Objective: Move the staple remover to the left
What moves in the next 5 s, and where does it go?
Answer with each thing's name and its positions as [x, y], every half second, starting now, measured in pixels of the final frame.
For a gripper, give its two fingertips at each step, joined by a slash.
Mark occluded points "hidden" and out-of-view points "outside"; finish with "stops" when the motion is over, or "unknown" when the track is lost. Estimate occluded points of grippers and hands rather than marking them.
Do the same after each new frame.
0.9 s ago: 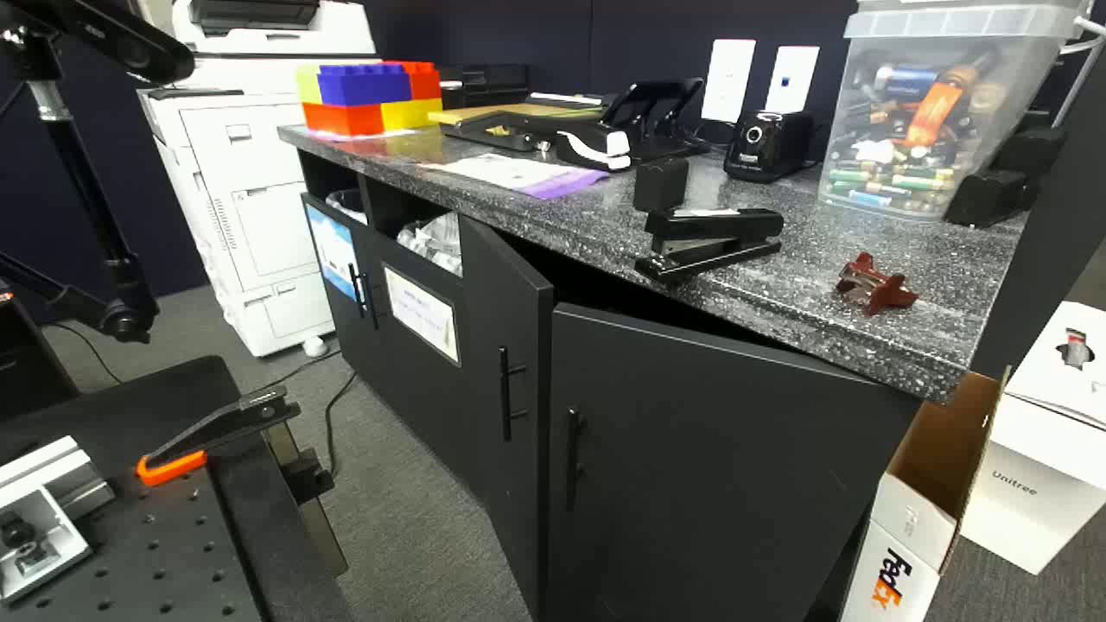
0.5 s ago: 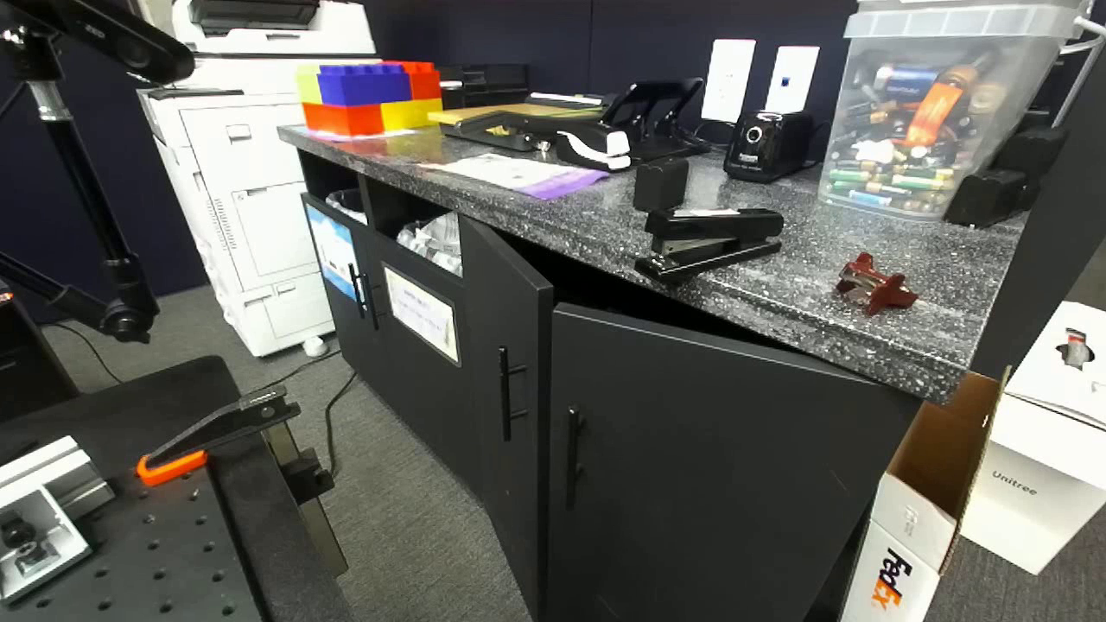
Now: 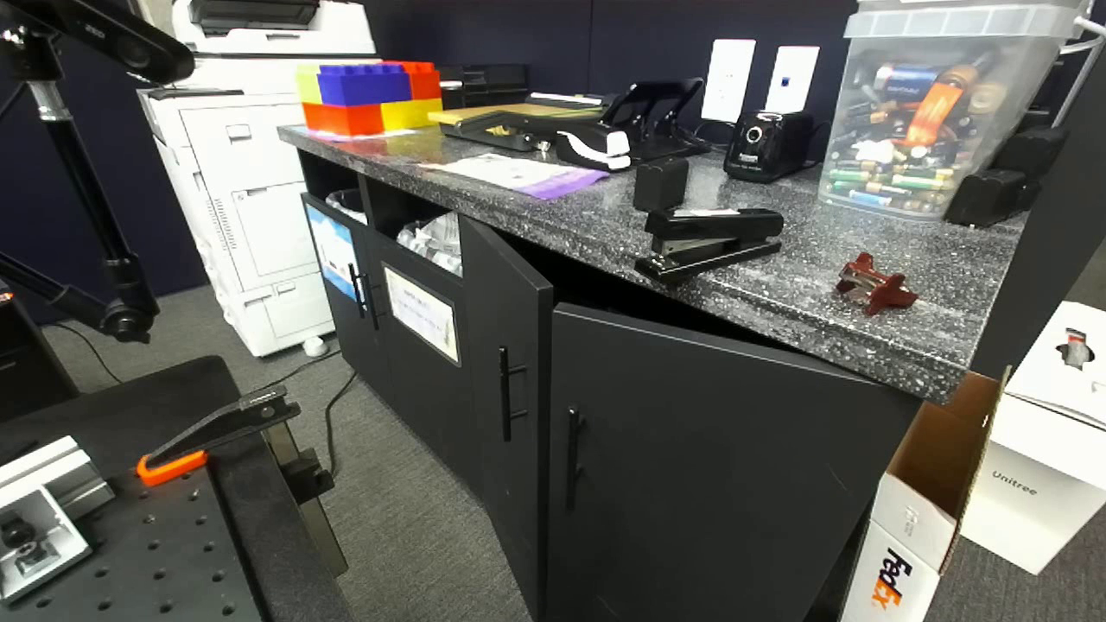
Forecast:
dark red staple remover: [876, 285] [876, 285] [876, 285] [876, 285] [876, 285] [876, 285] [876, 285] [876, 285] [874, 285] [859, 232] [718, 172]
black Robotiq gripper: outside outside outside outside [797, 48]/[937, 98] [830, 190]/[937, 250] [838, 233]/[925, 294] [866, 247]/[947, 307] [864, 271]/[916, 320] [855, 222]/[883, 253] [714, 167]/[734, 185]

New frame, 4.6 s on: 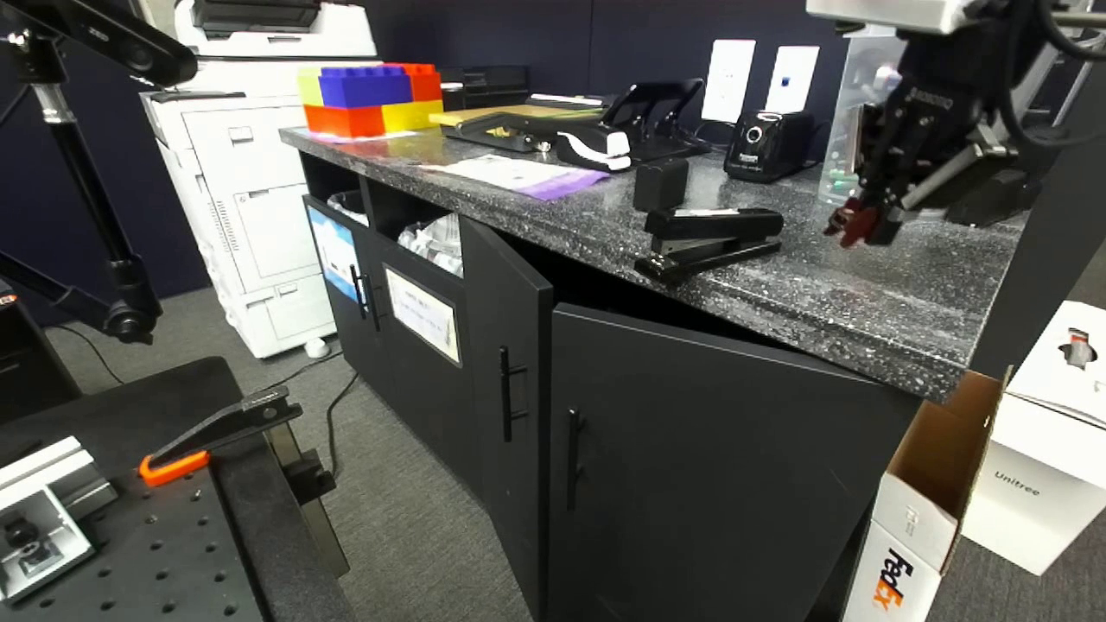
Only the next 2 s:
dark red staple remover: [855, 221] [684, 159] [539, 111] [560, 155] [575, 187]
black Robotiq gripper: [854, 213]/[876, 240] [679, 155]/[699, 172] [530, 111]/[547, 118] [552, 153]/[567, 163] [569, 183]/[582, 195]

